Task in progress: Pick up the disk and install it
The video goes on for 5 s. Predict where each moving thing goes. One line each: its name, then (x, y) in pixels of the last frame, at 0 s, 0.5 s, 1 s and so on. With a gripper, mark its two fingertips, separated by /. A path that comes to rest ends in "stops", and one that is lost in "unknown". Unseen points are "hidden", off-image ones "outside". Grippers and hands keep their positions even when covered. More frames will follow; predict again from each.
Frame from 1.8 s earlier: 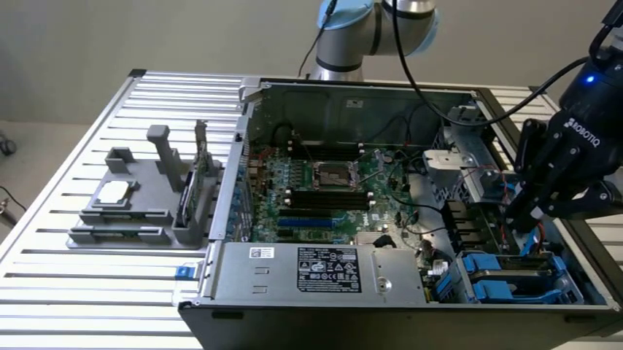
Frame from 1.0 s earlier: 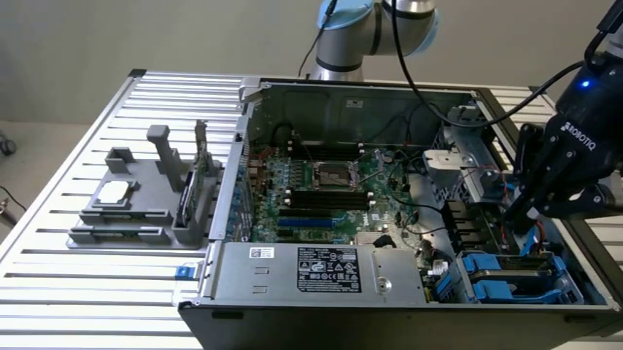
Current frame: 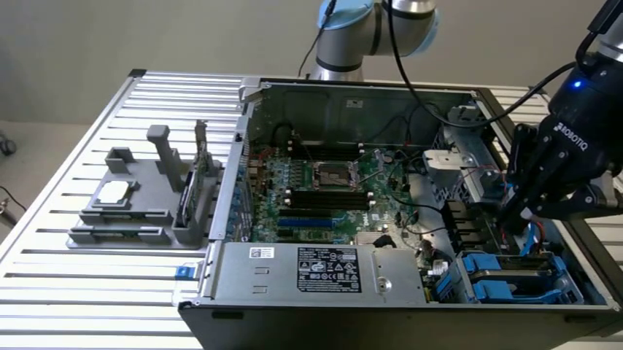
gripper: (510, 229)/(507, 224) (507, 230)/(505, 225) (507, 231)/(504, 226) (507, 231)/(504, 226) (507, 231)/(504, 226) (507, 231)/(504, 227) (506, 232)/(504, 227) (507, 234)/(505, 230) (509, 238)/(506, 233) (510, 240)/(507, 235) (511, 242)/(508, 237)

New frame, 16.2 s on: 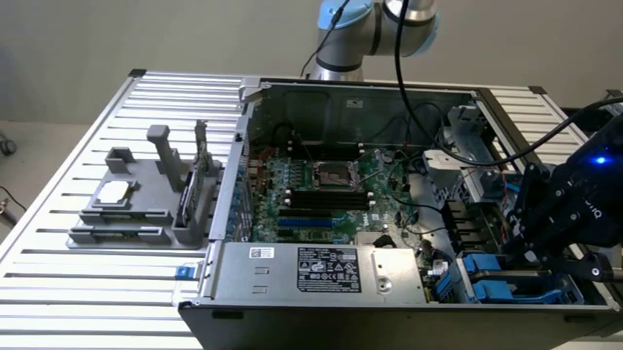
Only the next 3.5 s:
gripper: (512, 260)/(509, 255) (511, 260)/(509, 255) (511, 260)/(508, 254) (513, 261)/(508, 249) (516, 257)/(511, 245) (516, 254)/(510, 242) (512, 253)/(507, 241) (506, 248)/(504, 243)

